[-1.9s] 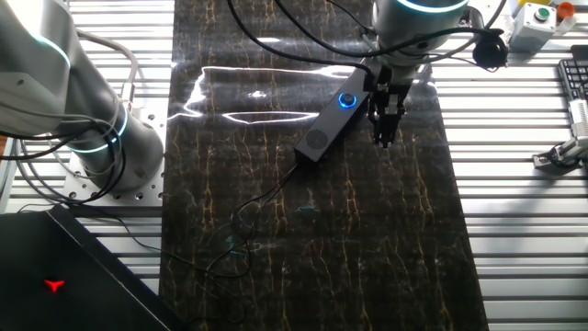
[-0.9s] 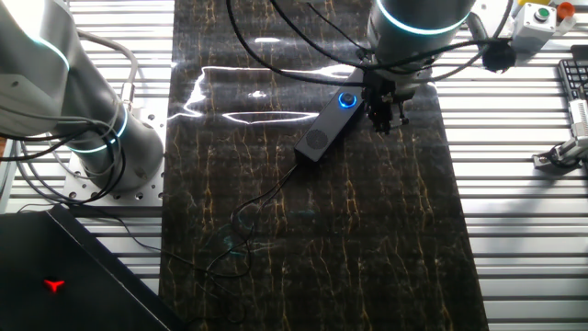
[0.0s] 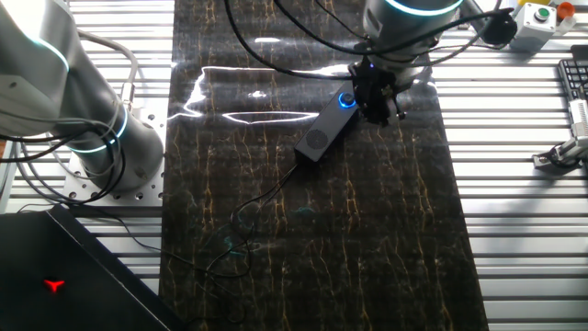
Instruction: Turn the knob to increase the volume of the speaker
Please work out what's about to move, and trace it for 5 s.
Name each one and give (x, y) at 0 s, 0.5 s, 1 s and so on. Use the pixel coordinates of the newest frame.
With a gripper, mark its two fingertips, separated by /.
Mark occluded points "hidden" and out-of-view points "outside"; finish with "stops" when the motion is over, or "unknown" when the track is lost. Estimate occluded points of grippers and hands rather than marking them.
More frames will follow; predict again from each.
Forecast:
gripper: (364, 120)/(364, 120) (363, 119)/(363, 119) (362, 113)/(362, 113) (369, 101)/(369, 101) (367, 102)/(367, 102) (366, 102)/(366, 102) (367, 100)/(367, 100) (361, 88)/(361, 88) (352, 84)/(364, 97) (344, 85)/(359, 95) (336, 88)/(353, 94)

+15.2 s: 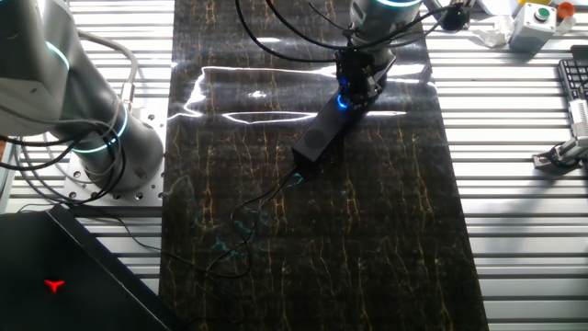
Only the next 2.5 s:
gripper: (344, 96)/(349, 105) (345, 96)/(348, 106) (346, 96)/(347, 106) (346, 96)/(347, 106) (345, 95)/(348, 106) (343, 81)/(353, 104)

